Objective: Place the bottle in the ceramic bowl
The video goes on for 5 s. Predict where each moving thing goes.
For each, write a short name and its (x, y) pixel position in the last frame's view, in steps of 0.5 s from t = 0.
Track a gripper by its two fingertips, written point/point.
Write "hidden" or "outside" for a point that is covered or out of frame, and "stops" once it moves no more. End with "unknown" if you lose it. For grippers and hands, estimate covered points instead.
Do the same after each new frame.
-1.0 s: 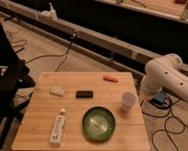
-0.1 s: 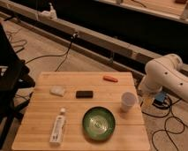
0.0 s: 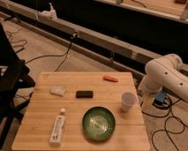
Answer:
robot's right gripper: (145, 107)/(141, 90) (145, 107)/(141, 90) (145, 107)/(141, 90) (146, 102)/(139, 85) (122, 100)/(110, 85) (105, 112)/(89, 99) (107, 113)/(91, 100) (89, 115)/(73, 105) (69, 115)/(50, 108) (63, 117)/(43, 111) (61, 120)/(41, 116)

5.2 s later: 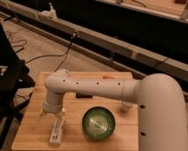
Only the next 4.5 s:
white-labeled plastic bottle: (58, 128) (58, 128) (58, 128) (58, 128) (59, 128) (59, 119) (70, 118) (84, 121) (95, 124) (93, 125)
robot's right gripper: (59, 124)/(39, 121) (60, 131)/(40, 129) (64, 132)/(45, 128) (66, 134)/(48, 130) (62, 133)/(53, 131) (58, 123)/(56, 123) (69, 119)/(67, 118) (91, 128)/(81, 119) (102, 136)/(86, 116) (102, 136)/(87, 116)

